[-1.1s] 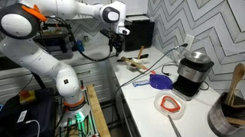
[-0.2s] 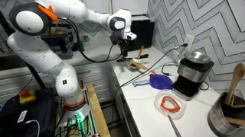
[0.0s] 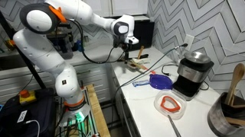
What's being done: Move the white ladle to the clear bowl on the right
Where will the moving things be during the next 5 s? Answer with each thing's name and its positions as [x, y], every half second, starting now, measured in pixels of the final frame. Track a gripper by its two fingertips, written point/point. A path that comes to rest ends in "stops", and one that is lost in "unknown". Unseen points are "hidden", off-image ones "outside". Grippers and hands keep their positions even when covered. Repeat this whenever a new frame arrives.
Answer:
white ladle: [140, 61] [140, 61] [140, 61] [140, 61] [140, 61] [140, 61] [139, 59] [137, 55] [141, 52] [145, 52] [150, 55]
brown wooden spoon: [139, 56] [139, 56] [139, 56] [139, 56] [139, 56] [139, 56] [138, 56] [132, 55] [129, 55] stops
gripper: [126, 64]/[125, 59] [127, 63]/[128, 58] [130, 63]/[132, 57] [129, 66]/[131, 61] [130, 64]/[131, 60] [132, 64]/[133, 60] [133, 63]/[134, 61] [134, 62]/[134, 61] [139, 53]/[139, 53] [146, 57]/[146, 57] [149, 59]/[149, 58]

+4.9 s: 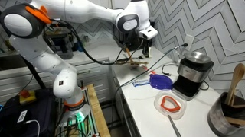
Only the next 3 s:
white ladle: [149, 53] [158, 65] [166, 79] [170, 91] [168, 93] hidden hidden
gripper: [148, 58]/[148, 58] [163, 73]/[163, 72] [175, 90]/[175, 89] [178, 94]/[178, 94] [175, 95]/[175, 95] [171, 102]/[171, 102] [175, 109]/[175, 109]

